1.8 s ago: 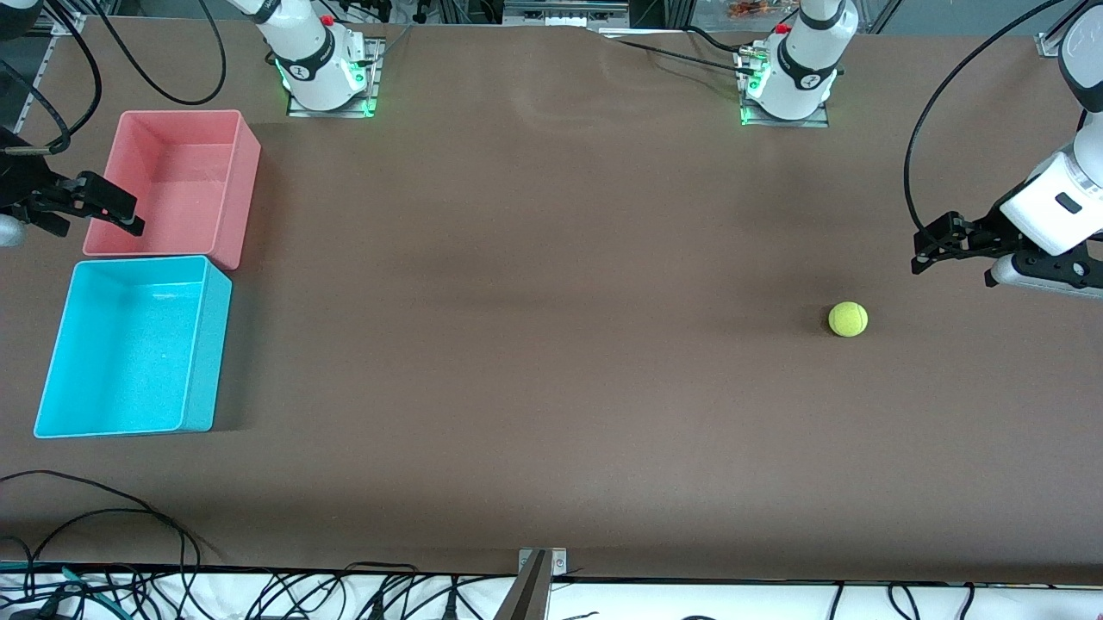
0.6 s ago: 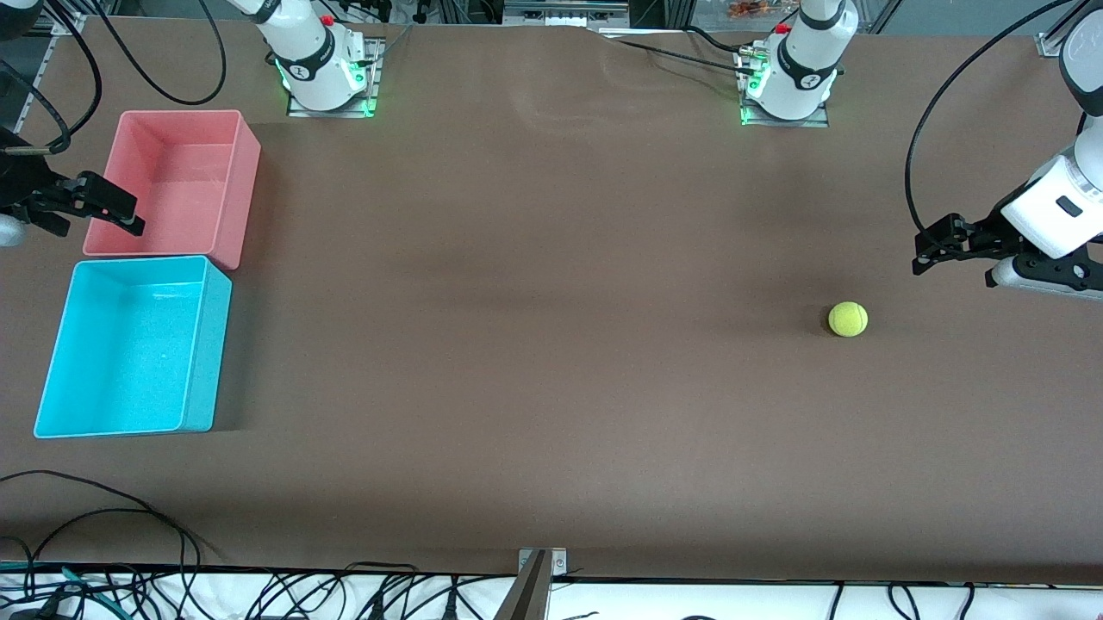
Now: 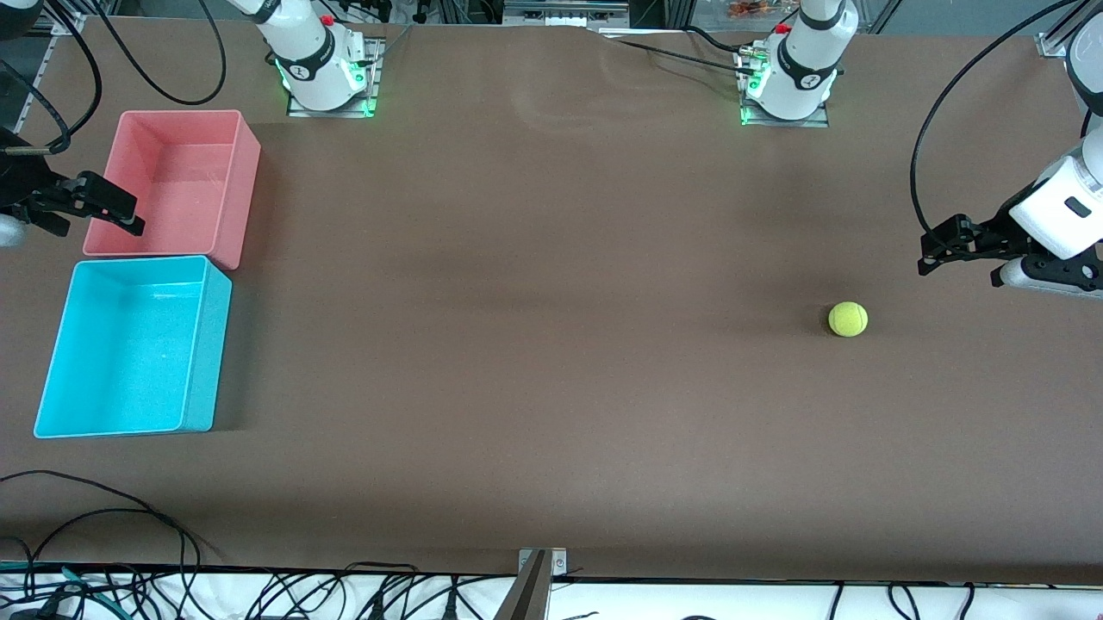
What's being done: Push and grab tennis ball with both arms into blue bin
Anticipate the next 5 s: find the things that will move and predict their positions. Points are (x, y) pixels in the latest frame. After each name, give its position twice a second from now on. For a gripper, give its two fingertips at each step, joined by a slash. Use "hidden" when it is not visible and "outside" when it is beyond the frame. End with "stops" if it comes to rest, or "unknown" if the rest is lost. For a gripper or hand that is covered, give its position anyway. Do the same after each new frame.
robot's left gripper: (923, 268)/(990, 279) (923, 268)/(990, 279) (923, 268)/(991, 279) (925, 268)/(992, 279) (926, 269)/(993, 279) (926, 269)/(993, 279) (945, 275)/(1009, 277) (996, 292)/(1046, 272) (1004, 297)/(1010, 286) (970, 297)/(970, 296) (928, 305)/(928, 304)

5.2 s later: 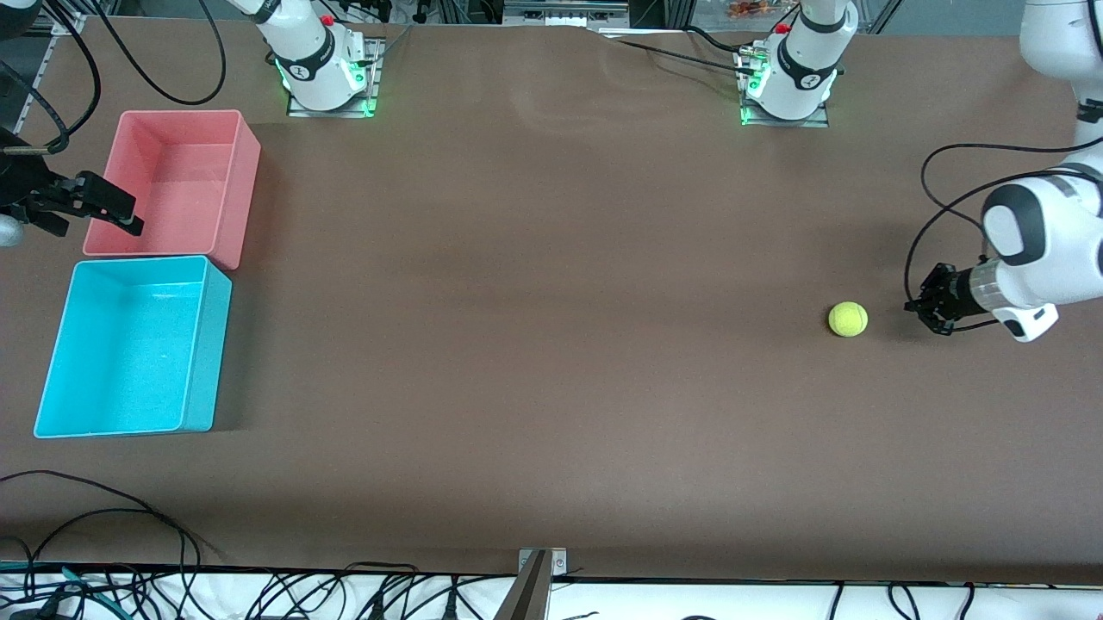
yellow tennis ball: (848, 319) (848, 319) (848, 319) (758, 330) (617, 345) (490, 354) (386, 361) (319, 364) (253, 366) (254, 365) (263, 364)
robot's left gripper: (908, 308)/(908, 308) (879, 312)/(879, 312) (877, 316)/(877, 315) (770, 325)/(770, 325) (795, 330)/(795, 329) (866, 339)/(866, 338) (899, 327)/(899, 327) (929, 318)/(932, 318) (920, 287)/(963, 294) (877, 259)/(943, 277) (889, 253)/(955, 272)
robot's right gripper: (68, 230)/(137, 229) (68, 230)/(137, 229) (68, 230)/(137, 229) (68, 230)/(136, 229) (68, 230)/(136, 229) (81, 259)/(147, 260) (111, 347)/(172, 349) (164, 393)/(221, 393) (198, 392)/(254, 388) (210, 381)/(264, 377) (228, 374)/(278, 369)

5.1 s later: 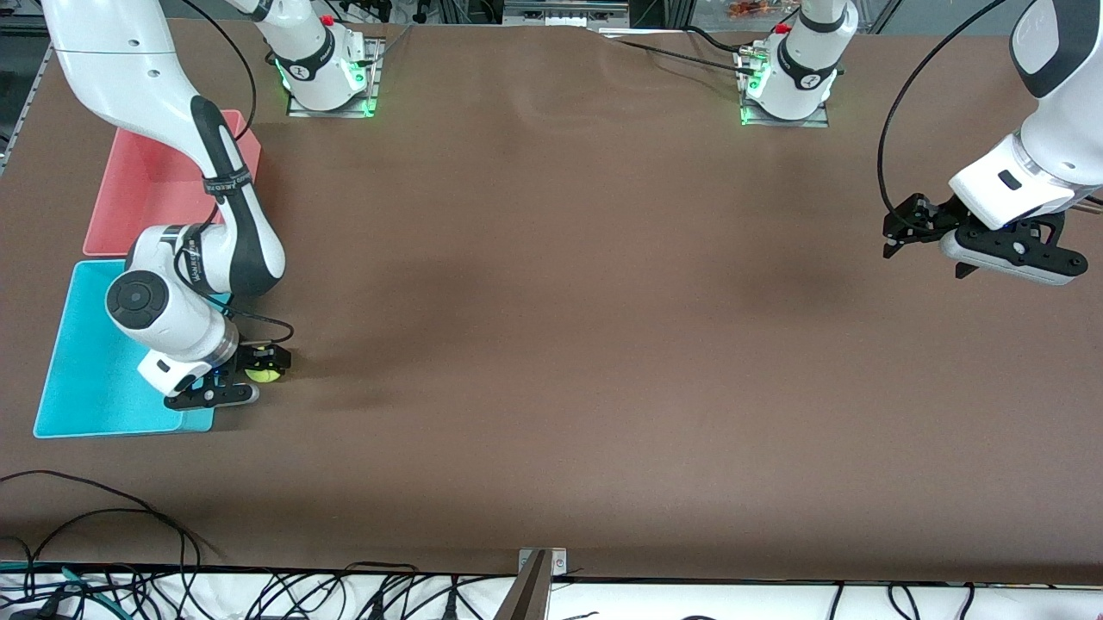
yellow tennis ball: (264, 363) (265, 363) (267, 361) (260, 358) (231, 347) (164, 311) (146, 292) (171, 290) (190, 289) stops
robot's left gripper: (889, 252)/(955, 271) (901, 250)/(969, 269) (903, 238)/(975, 260) (912, 237)/(985, 259) (919, 242)/(992, 262) (945, 244)/(1019, 262) (951, 244)/(1026, 262) (958, 245)/(1033, 262) stops
robot's right gripper: (229, 375)/(279, 370) (239, 374)/(288, 368) (248, 372)/(291, 366) (253, 373)/(286, 368) (218, 357)/(253, 352) (141, 326)/(176, 318) (152, 296)/(179, 288) (172, 295)/(196, 287) (170, 300)/(202, 289) (162, 305)/(195, 294) (110, 305)/(147, 291)

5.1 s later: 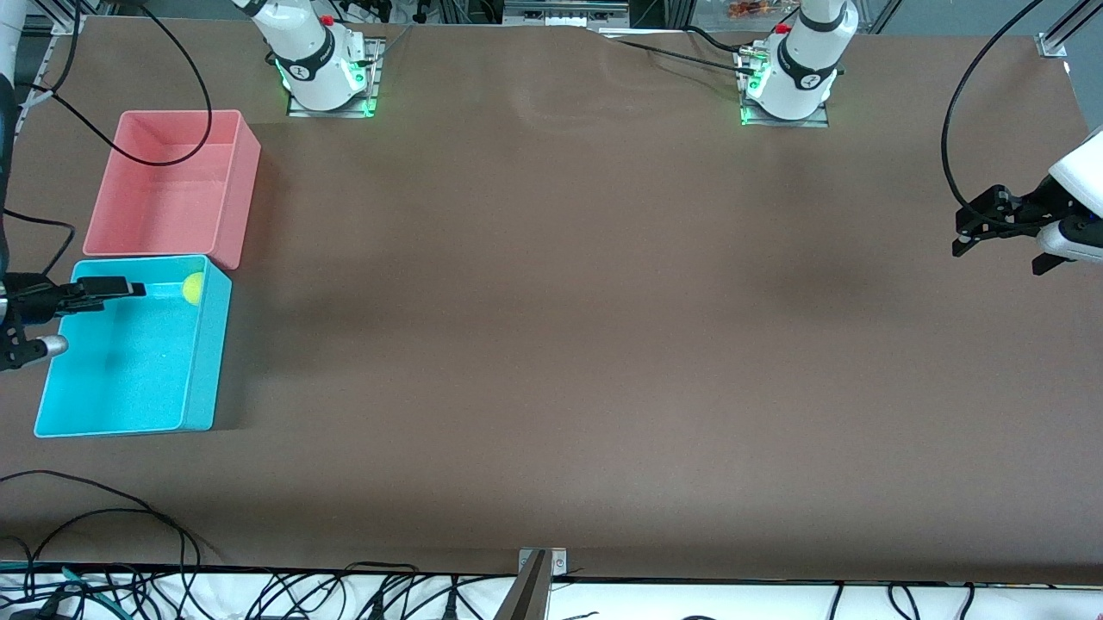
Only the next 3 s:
robot's right gripper: (104, 304)/(143, 290) (97, 295)/(158, 283) (101, 274)/(165, 263) (114, 233)/(180, 220) (67, 218)/(135, 210) (65, 214)/(133, 209) (48, 201)/(117, 204)

